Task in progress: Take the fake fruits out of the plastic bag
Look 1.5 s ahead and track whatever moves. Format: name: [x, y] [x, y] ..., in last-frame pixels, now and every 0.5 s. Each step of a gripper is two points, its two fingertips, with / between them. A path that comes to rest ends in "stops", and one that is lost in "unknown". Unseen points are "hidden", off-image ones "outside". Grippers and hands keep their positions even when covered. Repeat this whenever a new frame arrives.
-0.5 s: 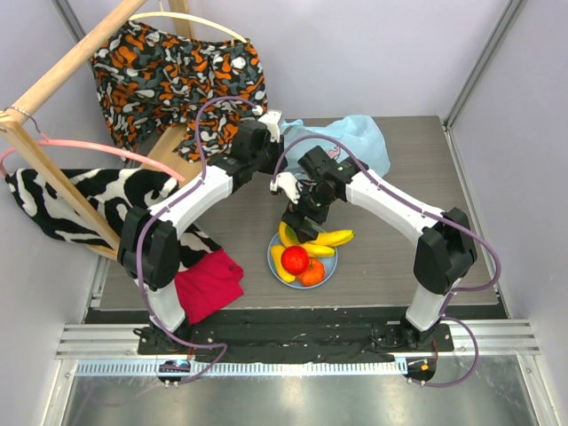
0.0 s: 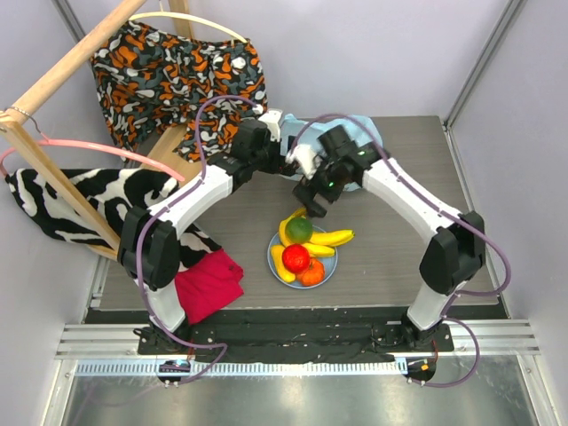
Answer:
light blue plastic bag: [332, 151] [317, 157] [307, 166] [299, 175]
zebra-print cloth on pink hanger: [105, 204] [103, 206] [101, 201] [99, 194]
robot's left gripper: [271, 158]/[298, 164] [261, 135]/[290, 149] [262, 143]/[288, 154] [209, 230]/[238, 234]
robot's right gripper: [311, 213]/[324, 190] [387, 174]/[418, 167] [385, 186]/[416, 183] [386, 199]/[417, 197]

